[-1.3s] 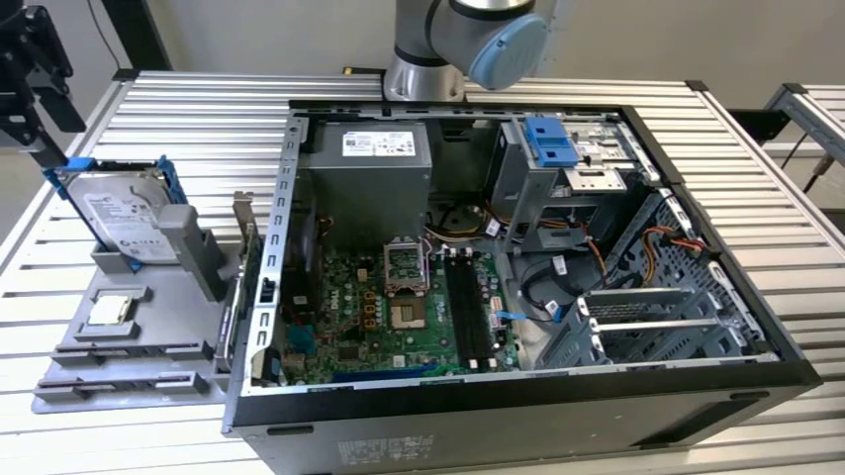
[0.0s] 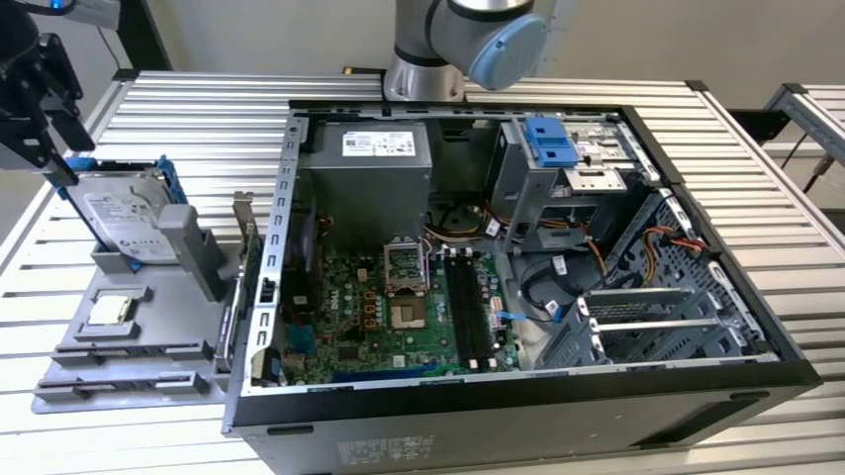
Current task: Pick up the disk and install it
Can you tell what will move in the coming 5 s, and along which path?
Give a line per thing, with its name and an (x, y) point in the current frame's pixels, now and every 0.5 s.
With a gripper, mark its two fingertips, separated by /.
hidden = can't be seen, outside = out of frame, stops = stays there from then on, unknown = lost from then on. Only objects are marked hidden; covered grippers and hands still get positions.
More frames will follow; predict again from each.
gripper: (78, 131)/(46, 193) (81, 138)/(51, 200) (85, 145)/(56, 206) (90, 152)/(61, 213) (94, 158)/(66, 219) (96, 161)/(69, 222) (97, 162)/(70, 223) (97, 163)/(70, 224) (97, 163)/(71, 224) (98, 164)/(71, 225) (92, 201)/(92, 201)

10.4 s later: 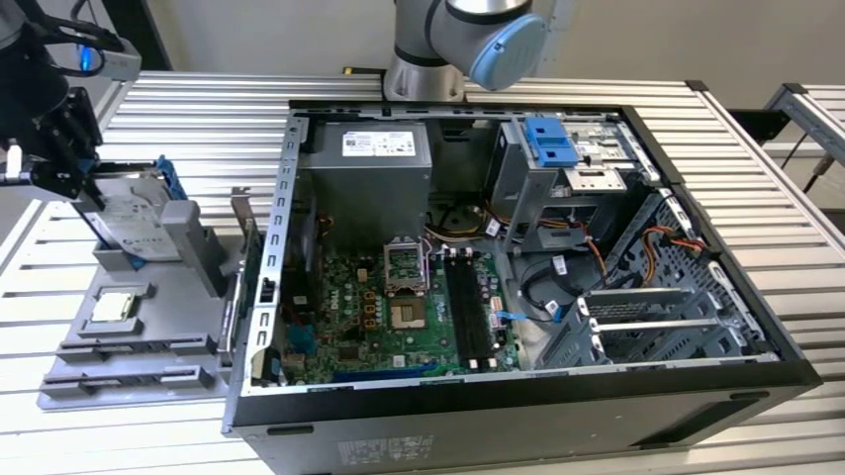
hard disk in blue caddy: (128, 210) (128, 210) (128, 210) (128, 209) (128, 208) (126, 204) (122, 199) (118, 190) stops
gripper: (93, 203)/(93, 203) (93, 203)/(93, 203) (93, 203)/(93, 203) (93, 203)/(93, 203) (92, 202)/(92, 202) (88, 197)/(88, 197) (84, 192)/(84, 192) (77, 182)/(77, 182) (70, 173)/(70, 173) stops

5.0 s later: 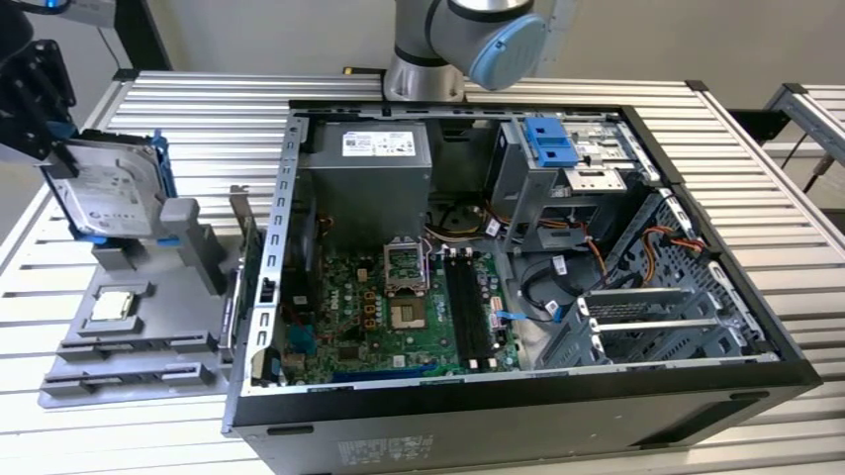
hard disk in blue caddy: (115, 185) (113, 182) (111, 178) (114, 172) (118, 164) (123, 157) (120, 146) (114, 131) (108, 118) (104, 106) (101, 96)
gripper: (66, 170)/(66, 170) (66, 169)/(66, 169) (62, 163)/(62, 163) (64, 156)/(64, 156) (69, 151)/(69, 151) (74, 145)/(74, 145) (71, 134)/(71, 134) (59, 116)/(59, 116) (51, 101)/(51, 101) (47, 90)/(47, 90) (42, 77)/(42, 77)

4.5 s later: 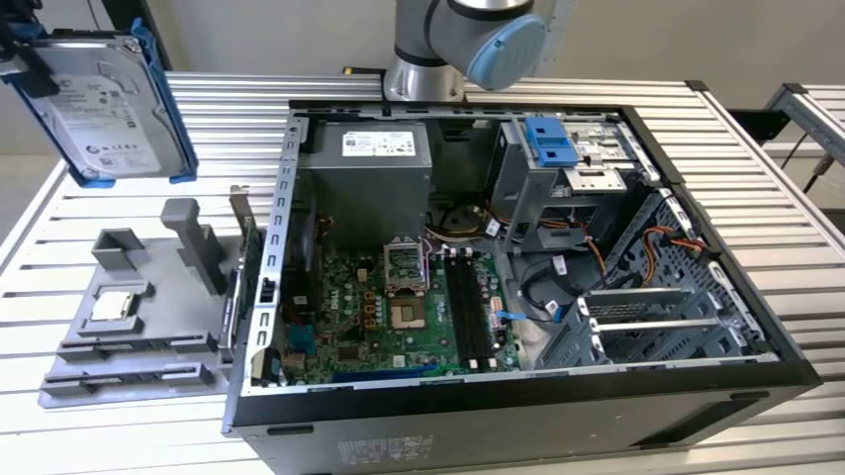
hard disk in blue caddy: (104, 106) (101, 96) (97, 87) (94, 77) (91, 69) (89, 67) (90, 64) (90, 57) (88, 46) stops
gripper: (47, 90)/(47, 90) (42, 77)/(42, 77) (33, 61)/(33, 61) (26, 46)/(26, 46) (22, 41)/(22, 41) (18, 36)/(18, 36) (19, 36)/(19, 36) (17, 26)/(17, 26) (12, 15)/(12, 15) stops

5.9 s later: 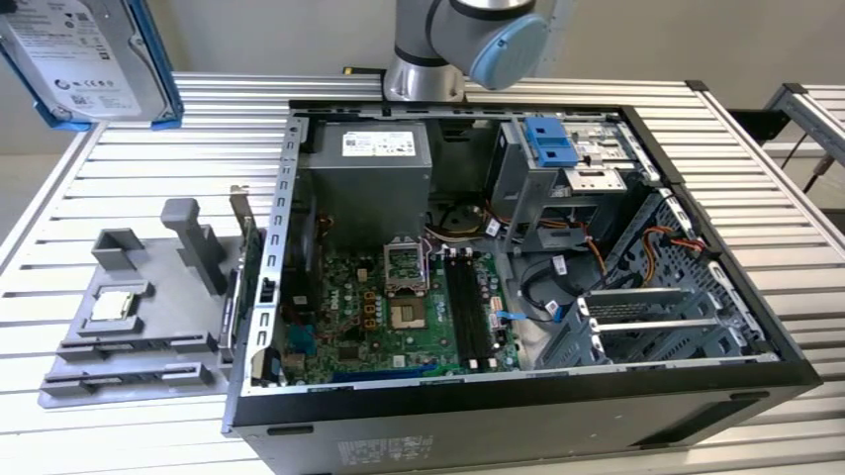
hard disk in blue caddy: (78, 40) (84, 40) (98, 40) (115, 40) (133, 42) (153, 43) (174, 44) (196, 44) (220, 45) (246, 46) (272, 47)
gripper: (4, 5)/(4, 5) (6, 5)/(6, 5) (21, 5)/(21, 5) (41, 6)/(41, 6) (60, 7)/(60, 7) (84, 9)/(84, 9) (109, 11)/(109, 11) (134, 12)/(134, 12) (161, 13)/(161, 13) (191, 15)/(191, 15) (220, 16)/(220, 16)

